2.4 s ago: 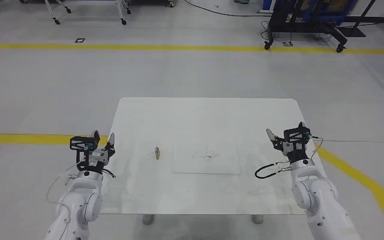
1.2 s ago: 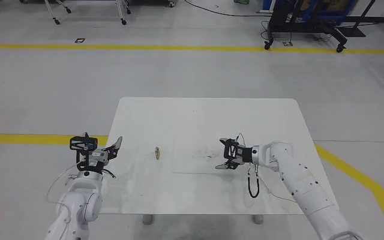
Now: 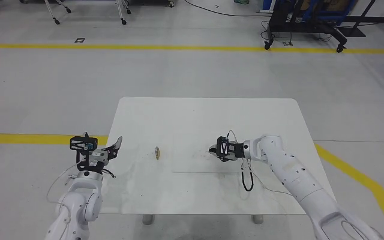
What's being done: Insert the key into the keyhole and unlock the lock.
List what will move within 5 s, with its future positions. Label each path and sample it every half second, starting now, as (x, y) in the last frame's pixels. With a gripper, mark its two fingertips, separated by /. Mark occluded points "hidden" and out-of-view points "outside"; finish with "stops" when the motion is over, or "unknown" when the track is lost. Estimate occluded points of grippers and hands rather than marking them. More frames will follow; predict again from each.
small silver key: (211, 154) (208, 150) (206, 147) (199, 143) (190, 140) (185, 138) (183, 138) (181, 137) (180, 145) (180, 148) (194, 136)
robot's left gripper: (86, 133)/(125, 137) (86, 133)/(125, 137) (86, 133)/(125, 137) (137, 130)/(150, 143) (174, 129)/(159, 135) (181, 137)/(181, 145) (182, 141)/(182, 141) (178, 138)/(178, 138) (177, 145)/(177, 145) (178, 149)/(178, 149) (154, 132)/(166, 150)
robot's right gripper: (209, 152)/(209, 152) (211, 151)/(211, 151) (205, 145)/(205, 144) (199, 142)/(199, 141) (194, 131)/(194, 131) (186, 135)/(186, 135) (184, 136)/(184, 136) (185, 139)/(185, 136) (186, 151)/(186, 140) (182, 146)/(182, 146) (198, 133)/(198, 133)

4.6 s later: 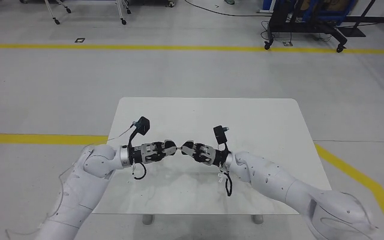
small silver key: (180, 148) (198, 133) (206, 127) stops
robot's left gripper: (178, 148)/(178, 148) (145, 131)/(164, 150) (150, 140)/(171, 153) (158, 147)/(158, 148) (154, 147)/(155, 147) (156, 148)/(160, 151) (156, 152)/(156, 152) (157, 150)/(157, 150) (157, 151)/(160, 154) (156, 152)/(157, 154) (160, 146)/(160, 146)
robot's right gripper: (182, 147)/(182, 146) (202, 130)/(202, 130) (210, 127)/(210, 127) stops

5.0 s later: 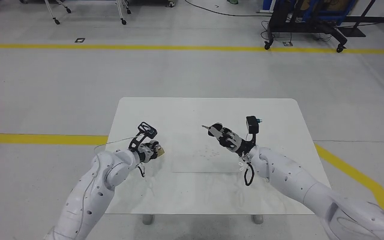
small silver key: (206, 127) (206, 127) (207, 122) (209, 117) (207, 116) (204, 121) (210, 126) (210, 126) (210, 126) (209, 128) (206, 133)
brass padlock: (159, 151) (162, 153) (167, 144) (172, 135) (176, 131) (180, 133) (189, 130) (189, 130) (189, 130) stops
robot's left gripper: (160, 146)/(160, 146) (163, 147)/(163, 148) (173, 133)/(173, 133) (175, 129)/(175, 129) (180, 123)/(180, 123) (189, 129)/(189, 128) (193, 124)/(193, 124) stops
robot's right gripper: (210, 127)/(210, 127) (209, 127)/(209, 127) (199, 125)/(199, 125) (196, 122)/(196, 122) (213, 115)/(213, 115) (208, 121)/(208, 121) (213, 126)/(213, 126) (213, 126)/(213, 126) (213, 126)/(213, 126) (212, 128)/(211, 128) (206, 135)/(206, 135)

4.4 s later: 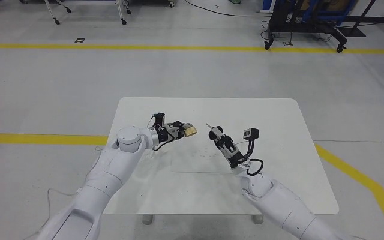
small silver key: (209, 127) (207, 132) (204, 137) (202, 142) (201, 142) (200, 142) (200, 138) (201, 135) (202, 135) (202, 134) (205, 131)
brass padlock: (189, 130) (190, 132) (191, 134) (193, 136) (194, 137) (195, 138) (195, 135) (194, 130) (195, 129) (196, 129) (199, 126)
robot's left gripper: (193, 125)/(193, 125) (190, 123)/(190, 123) (195, 132)/(195, 132) (195, 133)/(195, 133) (195, 133)/(195, 133) (198, 135)/(198, 134) (197, 131)/(197, 131) (196, 124)/(196, 124) (196, 124)/(196, 124) (198, 124)/(198, 124) (199, 121)/(199, 120)
robot's right gripper: (213, 127)/(213, 127) (206, 134)/(206, 135) (205, 138)/(205, 138) (203, 140)/(203, 141) (202, 142)/(202, 142) (201, 140)/(201, 141) (201, 133)/(201, 142) (205, 133)/(203, 140) (205, 130)/(202, 138) (202, 132)/(202, 133) (205, 130)/(205, 131)

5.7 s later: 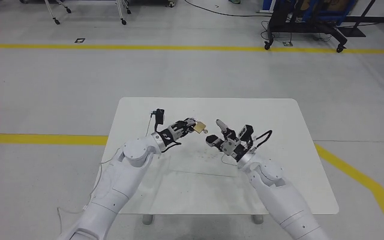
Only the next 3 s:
small silver key: (204, 130) (207, 137) (206, 135) (209, 133) (215, 132) (218, 142) (218, 146)
brass padlock: (198, 126) (201, 132) (200, 130) (202, 128) (208, 129) (211, 140) (212, 142)
robot's left gripper: (195, 119)/(195, 119) (200, 126)/(200, 126) (201, 127)/(201, 127) (199, 133)/(204, 122) (194, 133)/(197, 114) (187, 127)/(190, 108) (183, 124)/(187, 107)
robot's right gripper: (219, 119)/(208, 138) (215, 124)/(208, 140) (206, 129)/(206, 130) (208, 128)/(208, 128) (215, 129)/(215, 129) (215, 133)/(218, 143) (233, 118)/(230, 139)

